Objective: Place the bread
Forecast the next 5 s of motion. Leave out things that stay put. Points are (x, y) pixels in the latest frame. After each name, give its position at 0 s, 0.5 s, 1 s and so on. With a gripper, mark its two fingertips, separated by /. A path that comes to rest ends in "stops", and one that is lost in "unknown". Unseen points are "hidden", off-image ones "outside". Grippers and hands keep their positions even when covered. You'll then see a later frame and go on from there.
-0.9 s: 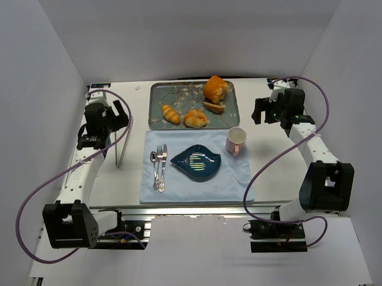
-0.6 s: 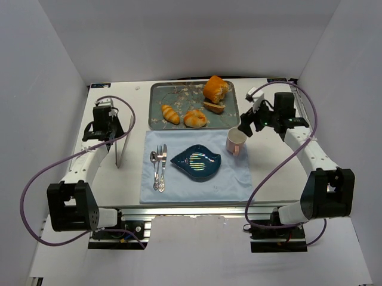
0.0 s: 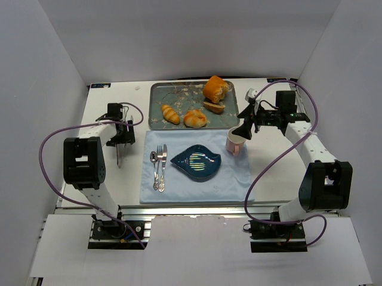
striped croissant-shaped bread: (171, 114) (171, 114) (171, 114) (171, 114) (171, 114) (171, 114) (171, 114) (171, 113) (181, 122) (204, 154) (201, 159)
metal tongs: (121, 141) (125, 139) (125, 140) (139, 119) (149, 118) (157, 119) (160, 121) (160, 123) (165, 133) (183, 160) (182, 160)
robot's left gripper: (115, 145)/(130, 143) (118, 146)/(130, 145) (126, 145)/(127, 145) (139, 124)/(144, 119) (155, 123)/(161, 118) (154, 126)/(161, 120) (158, 129)/(165, 124) (161, 129)/(165, 127) (161, 135)/(164, 132) (181, 168)/(185, 166) (178, 170)/(186, 166)
robot's right gripper: (232, 132)/(237, 117) (236, 130)/(242, 116) (240, 129)/(247, 115) (240, 130)/(246, 117) (241, 130)/(248, 117) stops

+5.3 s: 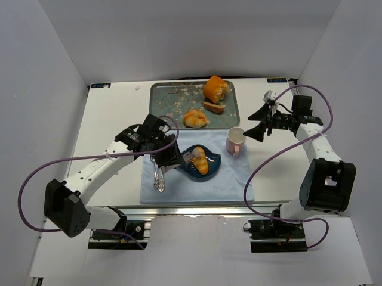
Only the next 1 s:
metal tongs: (181, 160) (147, 142) (127, 137)
robot's left gripper: (177, 167)/(185, 164) (147, 139)/(149, 138) (123, 143)/(130, 142)

